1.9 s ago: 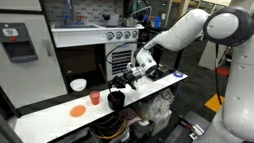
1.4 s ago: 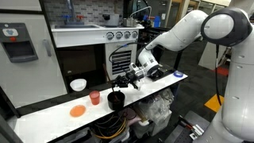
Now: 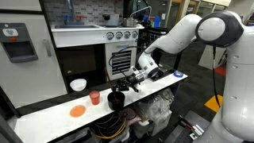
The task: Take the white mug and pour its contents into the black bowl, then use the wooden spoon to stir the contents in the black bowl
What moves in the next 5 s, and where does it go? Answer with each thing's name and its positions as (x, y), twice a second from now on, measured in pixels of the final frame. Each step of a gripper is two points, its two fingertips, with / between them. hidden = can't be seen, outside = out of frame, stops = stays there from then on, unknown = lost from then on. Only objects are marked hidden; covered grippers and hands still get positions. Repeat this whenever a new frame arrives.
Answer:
wooden spoon: (112, 87) (110, 89) (110, 89) (110, 87) (110, 83) (109, 82) (109, 83) (109, 84) (110, 84) stops
gripper: (112, 90)/(113, 92) (110, 93)/(111, 94) (110, 93)/(111, 95) (111, 91)/(112, 92) (109, 84)/(110, 85) (108, 84)/(109, 85) (108, 85)/(109, 86) (109, 87)/(109, 88) (109, 88)/(110, 89) (112, 87)/(113, 88) (113, 87)/(114, 88)

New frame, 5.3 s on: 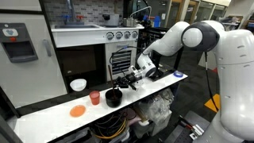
gripper: (112, 87)/(113, 88) (109, 90)/(110, 91) (109, 90)/(110, 91) (111, 89)/(112, 90) (113, 88)/(114, 89) (114, 88)/(114, 89) (112, 90)/(112, 91) (109, 91)/(110, 92) (109, 89)/(110, 90) stops

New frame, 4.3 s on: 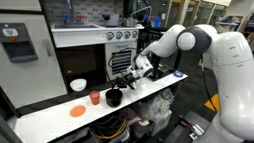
wooden spoon: (112, 85) (110, 86) (108, 87) (106, 87) (108, 87) (110, 86) (111, 84) (109, 83) (108, 85) stops
gripper: (111, 87)/(112, 88) (111, 88)/(112, 89) (108, 90)/(109, 91) (106, 91)/(107, 92) (108, 90)/(109, 91) (109, 89)/(110, 90) (111, 86)/(111, 87) (108, 86)/(109, 87) (105, 88)/(105, 89) (104, 89)/(105, 90) (109, 90)/(110, 91)

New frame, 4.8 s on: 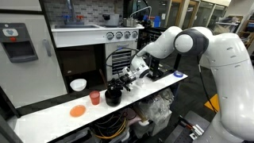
wooden spoon: (107, 87) (108, 84) (109, 81) (110, 79) (107, 80) (107, 83) (107, 86) (110, 86) (112, 85) (113, 85) (113, 83)
gripper: (107, 89)/(108, 90) (112, 90)/(113, 91) (112, 83)/(113, 84) (109, 82)/(110, 83) (106, 82)/(107, 83) (106, 86)/(107, 88) (107, 90)/(108, 91) (109, 89)/(110, 90) (112, 88)/(113, 89) (113, 88)/(114, 89) (114, 87)/(115, 88)

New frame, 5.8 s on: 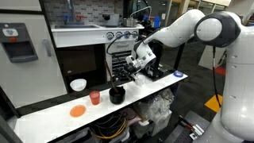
wooden spoon: (112, 78) (110, 71) (112, 65) (118, 66) (126, 68) (133, 69) (141, 69) (146, 70) (148, 72) stops
gripper: (111, 81)/(113, 82) (110, 73)/(111, 74) (112, 68)/(113, 69) (119, 68)/(120, 69) (127, 70)/(128, 70) (133, 70)/(134, 70) (141, 69)/(141, 70) (146, 69)/(147, 70) (148, 72)/(148, 73) stops

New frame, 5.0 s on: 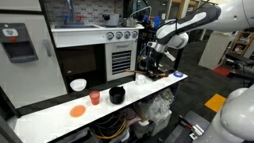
wooden spoon: (148, 73) (149, 73) (150, 75) (149, 77) (149, 79) (148, 82) (148, 84) (148, 84) (147, 85) (144, 86) (143, 88)
gripper: (147, 73)/(148, 74) (148, 74)/(148, 75) (148, 75)/(148, 76) (147, 77)/(147, 78) (146, 79)/(146, 80) (147, 82)/(147, 83) (147, 83)/(147, 84) (147, 84)/(147, 85) (146, 85)/(146, 86) (143, 85)/(144, 86) (142, 87)/(143, 88)

